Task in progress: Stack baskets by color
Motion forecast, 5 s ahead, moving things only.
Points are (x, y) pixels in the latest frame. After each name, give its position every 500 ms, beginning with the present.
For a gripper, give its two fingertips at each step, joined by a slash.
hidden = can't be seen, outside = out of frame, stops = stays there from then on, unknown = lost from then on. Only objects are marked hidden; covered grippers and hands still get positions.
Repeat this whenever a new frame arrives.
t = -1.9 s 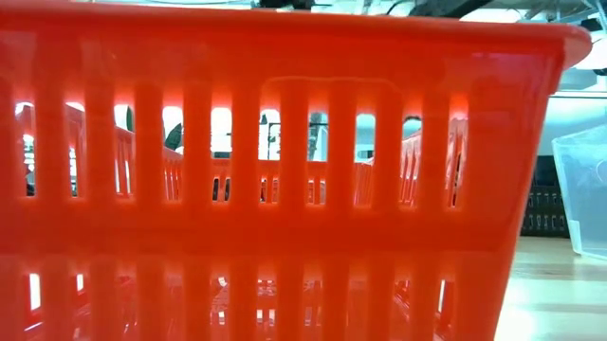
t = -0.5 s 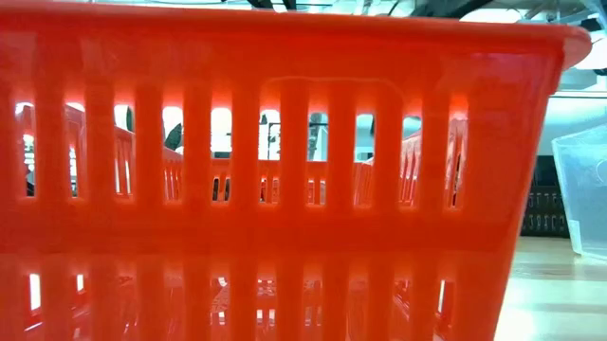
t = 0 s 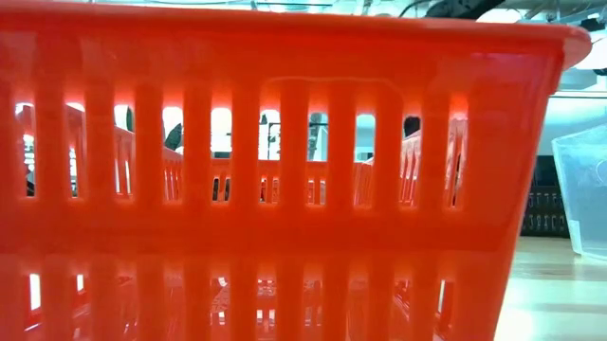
second red slotted basket: (318, 201) (318, 201) (300, 201) (282, 201) stops
right gripper: (372, 166)/(400, 166) (356, 185)/(379, 185) (346, 186)/(367, 186) (336, 187)/(355, 187) (353, 183)/(376, 183) (374, 178)/(391, 178) (380, 175)/(391, 175) (381, 173)/(392, 173) (384, 165)/(396, 165) (392, 136)/(413, 136) (400, 106)/(430, 106)

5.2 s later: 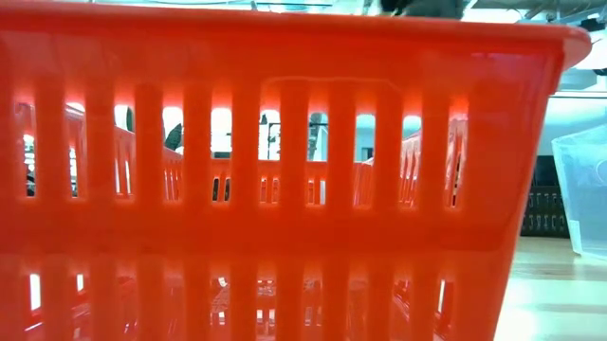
clear plastic bin: (596, 192) (596, 192) (596, 192) (596, 192) (596, 192) (592, 192) (561, 190) (507, 186) (472, 183) (437, 180) (413, 178)
right gripper: (403, 95)/(436, 95) (507, 13)/(536, 13) outside (585, 69)/(605, 68) (577, 125)/(604, 124) (571, 141)/(594, 143) (535, 152)/(544, 152) (473, 142)/(485, 141) (459, 118)/(475, 116) (445, 95)/(466, 91) (457, 49)/(481, 45)

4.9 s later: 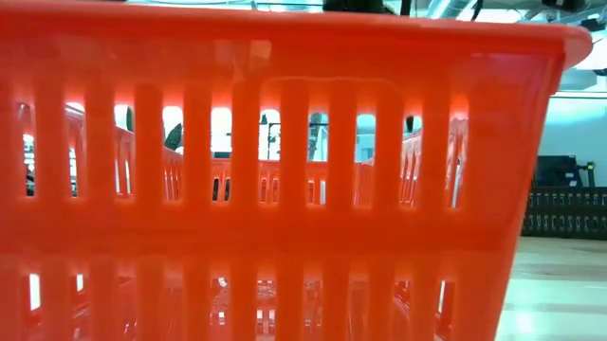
clear plastic bin: (413, 178) (413, 178) (413, 178) (410, 172) (399, 114) (399, 57) (386, 38) (377, 57) (369, 84) (361, 121) (354, 158)
left gripper: (355, 135)/(394, 128) (336, 152)/(377, 144) (332, 163)/(370, 142) (341, 156)/(348, 154) (346, 101)/(352, 99) (355, 39)/(360, 37) (340, 16)/(346, 14) (333, 39)/(339, 37) (329, 71)/(335, 69) (323, 114)/(329, 112) (318, 152)/(323, 151)
right gripper: (455, 52)/(479, 47) (465, 38)/(488, 33) (465, 38)/(488, 33) (465, 38)/(488, 33) (481, 34)/(504, 31) (513, 16)/(525, 21) (514, 5)/(526, 17) (507, 3)/(523, 13) (501, 2)/(519, 7) (498, 2)/(517, 4) outside

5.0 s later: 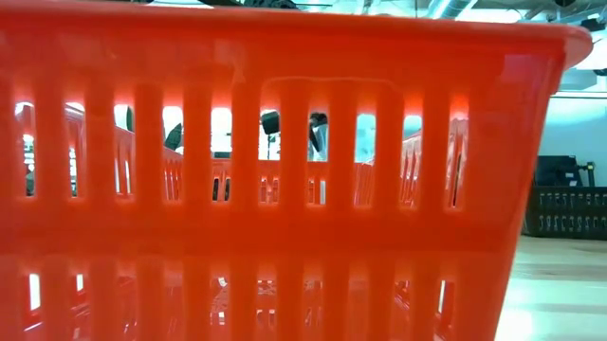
clear plastic bin: (354, 158) (351, 168) (351, 170) (351, 180) stops
left gripper: (318, 152)/(323, 151) (311, 157)/(336, 152) (310, 157)/(340, 151) (301, 140)/(330, 134) (289, 85)/(321, 80) outside outside outside outside outside outside

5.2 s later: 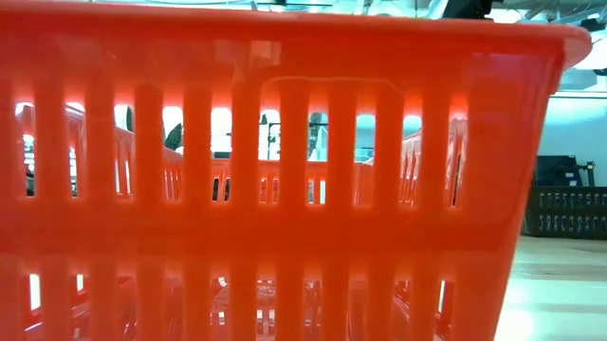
red slotted basket: (261, 189) (261, 189) (261, 189) (261, 189) (261, 189) (261, 189) (261, 189) (261, 189) (261, 189) (256, 187) (230, 177)
left gripper: outside (275, 45)/(324, 40) outside outside (273, 12)/(320, 27) (266, 71)/(332, 66) (242, 33)/(296, 11) outside outside (191, 156)/(266, 146) (173, 177)/(213, 173)
right gripper: (410, 59)/(427, 61) (415, 57)/(432, 59) (415, 57)/(432, 59) (413, 57)/(430, 59) (410, 57)/(427, 59) (410, 57)/(427, 59) (412, 57)/(429, 59) (421, 59)/(438, 61) (426, 60)/(443, 62) (424, 58)/(441, 60) (419, 55)/(435, 56)

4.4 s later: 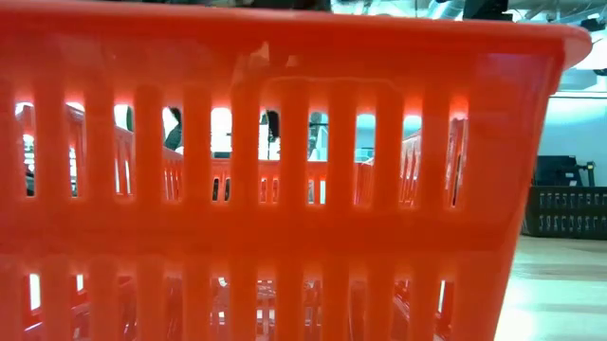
red slotted basket: (261, 189) (235, 179) (209, 169) (241, 63) (261, 88) (271, 135) (277, 154) (281, 163) (285, 177) (288, 182) (291, 179)
left gripper: (194, 152)/(277, 140) (177, 173)/(224, 167) (159, 194)/(171, 194) (196, 39)/(204, 39) (234, 80)/(240, 79) (248, 124)/(253, 123) (250, 144)/(256, 142) (253, 153)/(258, 151) (256, 169)/(261, 166) (259, 172)/(271, 168) (263, 165)/(286, 160)
right gripper: (425, 59)/(442, 61) (420, 56)/(436, 57) (415, 53)/(431, 53) (411, 49)/(424, 47) (411, 49)/(423, 45) (411, 48)/(423, 45) (411, 48)/(423, 45) (411, 48)/(423, 45) (411, 48)/(423, 45) (434, 74)/(448, 72) (473, 118)/(491, 117)

